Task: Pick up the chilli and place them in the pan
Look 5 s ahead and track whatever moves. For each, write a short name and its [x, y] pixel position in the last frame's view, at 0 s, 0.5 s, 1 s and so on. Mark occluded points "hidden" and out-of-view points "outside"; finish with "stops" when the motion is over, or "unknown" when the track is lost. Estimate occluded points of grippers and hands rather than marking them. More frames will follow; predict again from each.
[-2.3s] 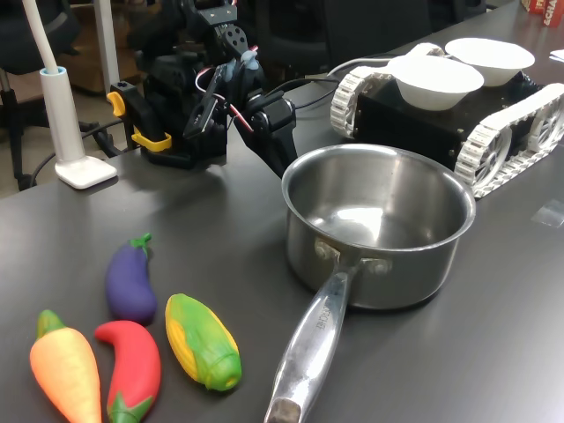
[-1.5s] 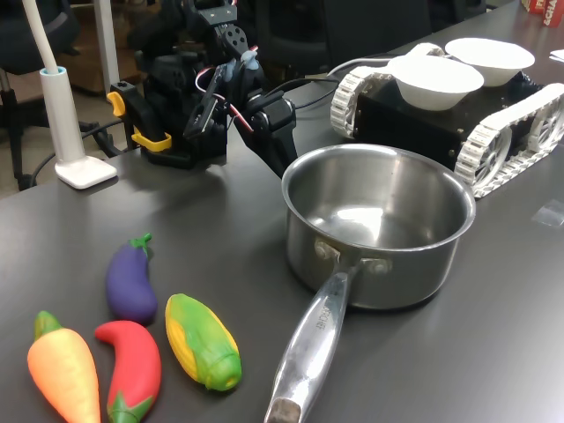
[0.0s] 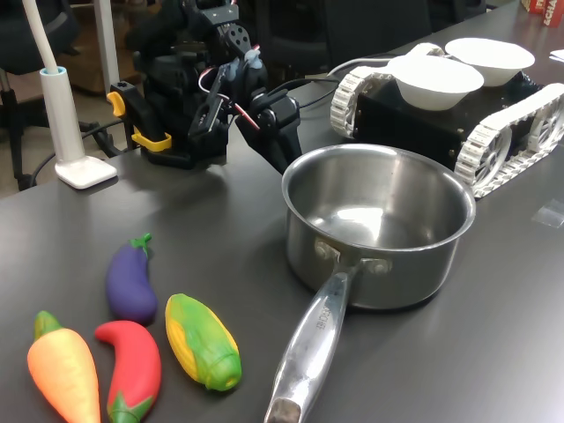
robot's right gripper: [301, 174] [301, 174] [301, 174] [301, 174] [293, 173] [286, 160] [278, 143] [275, 129] [272, 96] [263, 66] [244, 25]

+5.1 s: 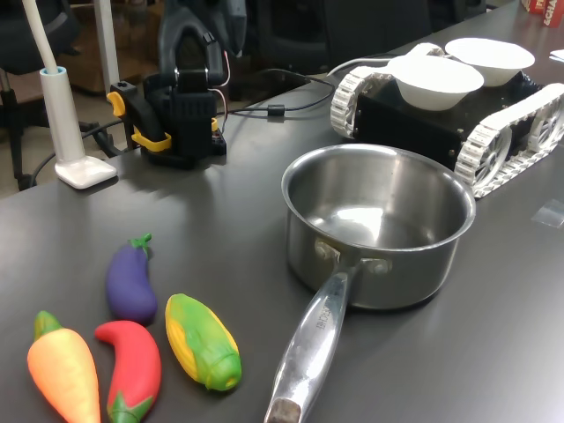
robot's right gripper: [239, 24] [212, 30] [178, 56] [151, 98] [148, 139] [145, 186] [146, 217] [145, 240] [136, 265] [129, 295] [132, 321]

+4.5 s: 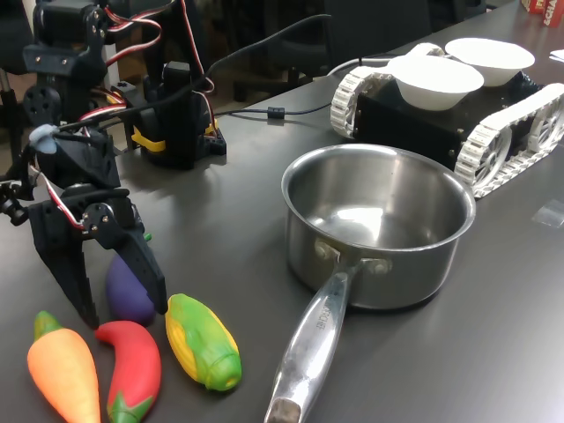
red chilli pepper: [132, 371] [133, 371] [129, 373] [125, 375] [121, 376] [102, 349] [91, 278] [106, 164] [167, 79] [251, 33] [317, 42]
orange carrot: [65, 374] [65, 374] [62, 374] [60, 374] [58, 373] [54, 369] stops
robot's right gripper: [129, 295] [132, 321] [145, 333] [137, 347] [125, 348] [123, 318] [128, 243] [134, 99] [210, 14] outside outside

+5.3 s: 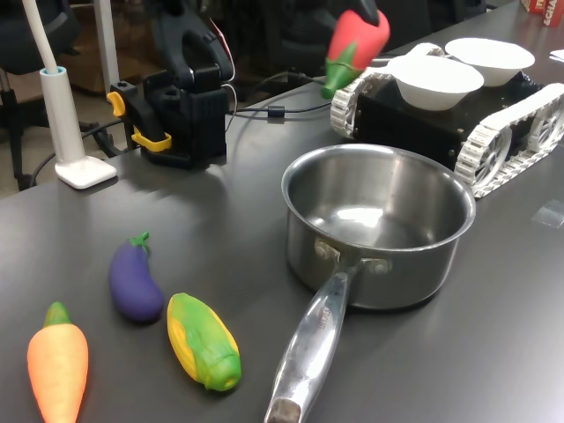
red chilli pepper: [356, 48] [371, 70] [377, 106] [376, 138] [371, 158] [370, 170] [383, 196] [404, 233] stops
robot's right gripper: outside [387, 32] [392, 70] [386, 116] [387, 125] [382, 139] [374, 145] [383, 109] [377, 67] [348, 26] [331, 27]

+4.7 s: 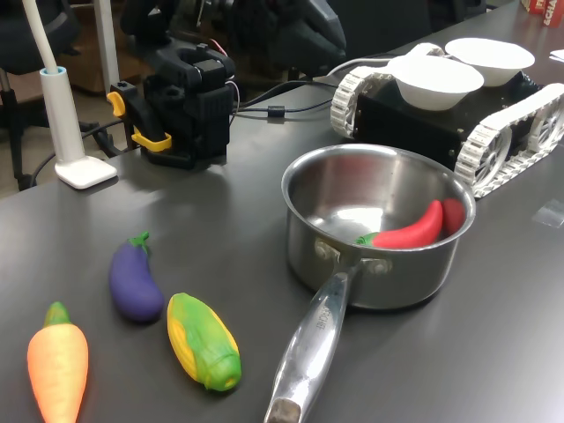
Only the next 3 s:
robot's right gripper: [340, 24] [327, 25] [320, 62] [315, 129] [304, 162] [299, 175] [301, 174]

